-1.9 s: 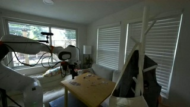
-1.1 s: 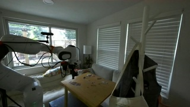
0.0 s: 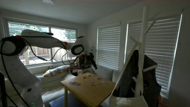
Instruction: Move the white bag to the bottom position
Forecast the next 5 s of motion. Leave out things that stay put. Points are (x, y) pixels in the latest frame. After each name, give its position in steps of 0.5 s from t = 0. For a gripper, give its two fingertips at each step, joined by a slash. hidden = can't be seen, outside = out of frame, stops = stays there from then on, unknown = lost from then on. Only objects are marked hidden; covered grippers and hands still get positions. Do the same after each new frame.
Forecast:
gripper: (97, 69)/(95, 65) (96, 69)/(94, 65) (104, 70)/(102, 67) (115, 70)/(114, 66) (122, 64)/(120, 62) (127, 61)/(125, 59) (129, 60)/(127, 58) (130, 60)/(129, 59) (130, 56)/(130, 55) (128, 47)/(128, 47) (128, 43)/(128, 43)

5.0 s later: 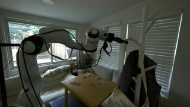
white canvas tote bag: (125, 94) (125, 93) (124, 92) (123, 93) (122, 96) (124, 98) (125, 99) (127, 100) (129, 101) (131, 102) (132, 103)
gripper: (128, 43)/(128, 43) (128, 40)/(128, 40) (128, 36)/(128, 36) (129, 37)/(129, 37) (129, 44)/(129, 44) (133, 49)/(133, 49) (134, 53)/(134, 53) (135, 58)/(135, 58) (137, 63)/(137, 62) (136, 67)/(136, 67) (135, 71)/(135, 71)

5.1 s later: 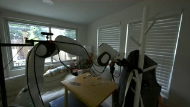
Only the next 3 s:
gripper: (135, 72)/(135, 72) (135, 76)/(134, 73) (131, 72)/(130, 67) (127, 72)/(126, 66) (120, 74)/(119, 69) (112, 80)/(112, 75) (104, 76)/(105, 72)

